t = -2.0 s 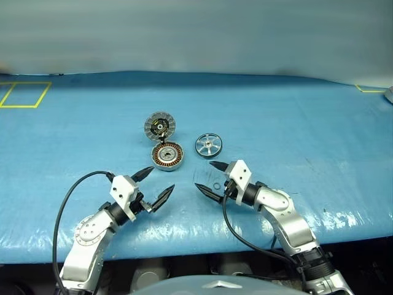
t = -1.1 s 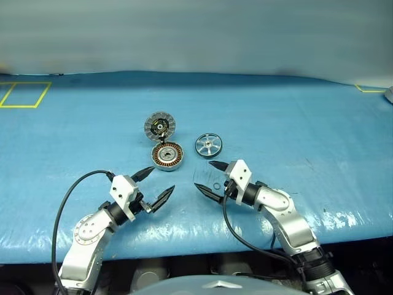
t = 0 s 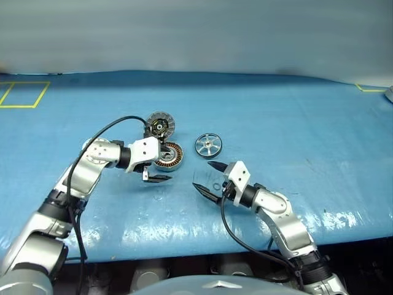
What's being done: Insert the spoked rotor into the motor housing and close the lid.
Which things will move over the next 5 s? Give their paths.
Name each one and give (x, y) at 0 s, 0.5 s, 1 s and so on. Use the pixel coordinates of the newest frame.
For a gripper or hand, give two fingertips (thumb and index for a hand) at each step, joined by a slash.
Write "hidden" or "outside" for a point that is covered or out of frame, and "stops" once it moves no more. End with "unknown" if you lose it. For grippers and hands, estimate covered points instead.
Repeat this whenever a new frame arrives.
motor housing with copper coils: (168, 156) (168, 156) (168, 158) (169, 160) (168, 163) (173, 178) (176, 184) (179, 190) stops
round ribbed motor lid: (160, 127) (160, 126) (165, 127) (169, 129) (169, 132) (172, 146) (178, 152) (185, 157) stops
left gripper: (171, 151)/(173, 178) (167, 154)/(168, 179) (169, 155)/(168, 177) (170, 157)/(167, 175) (169, 159)/(165, 177) (173, 176)/(170, 194) (175, 183)/(171, 203) (178, 180)/(174, 210) (161, 178)/(161, 207) (157, 180)/(170, 203) (161, 191)/(178, 213)
right gripper: (207, 162)/(192, 183) (215, 168)/(198, 187) (215, 167)/(198, 186) (215, 167)/(197, 186) (214, 166)/(197, 185) (214, 167)/(197, 187) (215, 167)/(198, 186) (213, 168)/(197, 188) (214, 167)/(198, 188) (219, 173)/(204, 193) (221, 178)/(207, 195)

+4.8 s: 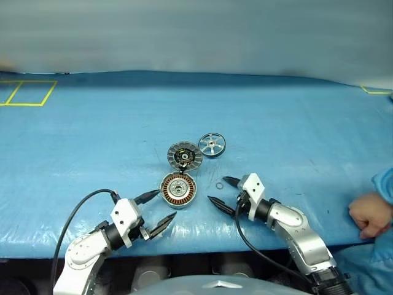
small dark ring washer: (220, 186) (216, 186) (212, 186) (206, 185) (189, 185) (179, 188) stops
left gripper: (160, 191)/(177, 212) (163, 192)/(179, 214) (166, 194)/(182, 216) (168, 196)/(184, 218) (170, 198)/(190, 217) (166, 196)/(188, 213) (161, 195)/(183, 211) stops
right gripper: (222, 178)/(208, 196) (218, 179)/(207, 193) (214, 181)/(207, 191) (208, 182)/(203, 189) (191, 181)/(187, 188) (180, 183)/(176, 192) (177, 183)/(174, 192) (178, 182)/(174, 191) (178, 183)/(175, 191) (178, 180)/(174, 192) (176, 179)/(172, 191)
human hand: (360, 236)/(365, 228) (358, 235)/(365, 227) (357, 234)/(364, 226) (355, 233)/(364, 226) (355, 233)/(364, 226) (353, 231)/(363, 223) stops

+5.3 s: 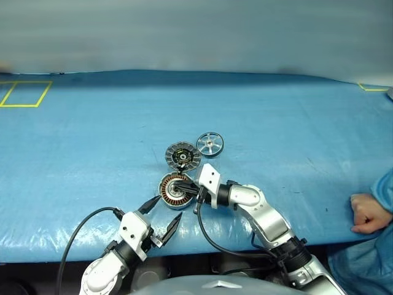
spoked rotor: (210, 144) (210, 144) (210, 144) (210, 144) (210, 144) (210, 144) (190, 139) (158, 149) (133, 167) stops
left gripper: (161, 195)/(182, 211) (161, 195)/(182, 212) (161, 195)/(183, 212) (161, 193)/(183, 210) (164, 189)/(185, 206) (169, 191)/(191, 208) (171, 193)/(193, 211) (171, 192)/(193, 211) (165, 188)/(187, 206) (136, 170)/(160, 186) (114, 158)/(136, 171)
right gripper: (174, 183)/(174, 186) (172, 183)/(172, 186) (169, 181)/(169, 185) (179, 164)/(178, 169) (200, 144)/(197, 152) (203, 144)/(203, 149) (206, 137)/(203, 150) (194, 133)/(189, 156) (177, 136)/(173, 163) (182, 157)/(178, 184) (184, 175)/(179, 201)
human hand: (351, 229)/(362, 222) (351, 229)/(361, 222) (350, 229)/(361, 221) (352, 229)/(362, 222) (362, 224)/(368, 219) (272, 164)/(275, 166) (189, 125)/(189, 125) (204, 121)/(201, 120) (239, 120)/(236, 119) outside outside

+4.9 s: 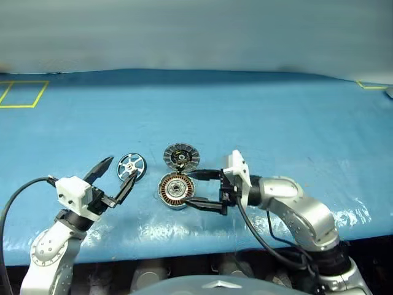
spoked rotor: (132, 167) (132, 167) (131, 167) (133, 168) (134, 168) (140, 166) (140, 167) (140, 164) stops
left gripper: (114, 157)/(138, 170) (115, 163)/(132, 177) (122, 156)/(133, 175) (123, 157)/(133, 176) (126, 158)/(136, 176) (128, 154)/(138, 171) (132, 151)/(142, 167) (136, 151)/(143, 166) (139, 152)/(143, 166) stops
right gripper: (185, 174)/(181, 200) (176, 177)/(171, 204) (176, 178)/(171, 205) (179, 180)/(172, 206) (181, 181)/(174, 207) (181, 183)/(174, 208) (181, 184)/(174, 208) stops

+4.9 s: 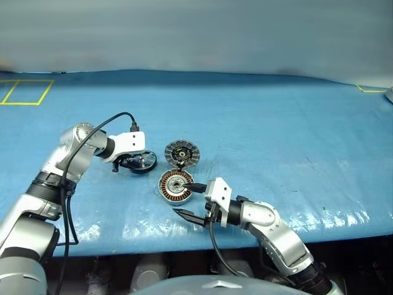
round ribbed motor lid: (181, 154) (181, 154) (181, 154) (181, 154) (181, 154) (181, 154) (181, 154) (182, 154) (182, 154) (167, 155) (175, 155)
spoked rotor: (142, 161) (139, 169) (141, 174) (141, 177) (141, 178) (141, 180) (138, 182) (156, 182) (178, 179) (171, 180) (171, 179)
left gripper: (139, 152)/(142, 165) (137, 159)/(136, 172) (137, 164)/(137, 177) (139, 167)/(136, 185) (141, 168)/(138, 188) (142, 170)/(140, 190) (140, 171)/(139, 193) (158, 170)/(158, 194) (179, 168)/(179, 191) (173, 169)/(171, 192) (173, 168)/(171, 191)
right gripper: (182, 186)/(173, 209) (182, 186)/(172, 209) (182, 186)/(172, 209) (182, 186)/(173, 209) (183, 186)/(173, 208) (183, 186)/(173, 208) (183, 186)/(174, 209) (190, 177)/(181, 200) (204, 177)/(193, 199) (211, 185)/(199, 205) (208, 186)/(197, 205)

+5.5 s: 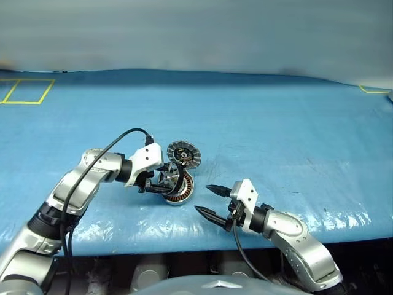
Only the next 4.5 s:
spoked rotor: (171, 179) (176, 184) (176, 185) stops
left gripper: (173, 167)/(171, 190) (174, 170)/(177, 197) (164, 174)/(173, 199) (155, 183)/(170, 204) (149, 186)/(165, 204) (151, 190)/(161, 201) (154, 189)/(161, 197) (157, 181)/(164, 190) (158, 179)/(166, 188) (157, 183)/(165, 192)
right gripper: (206, 186)/(195, 206) (206, 187)/(195, 206) (199, 178)/(188, 198) (182, 178)/(177, 189) (172, 176)/(169, 182) (171, 177)/(169, 183) (178, 173)/(175, 178) (196, 162)/(193, 166) (195, 142)/(191, 145) (179, 135)/(176, 138)

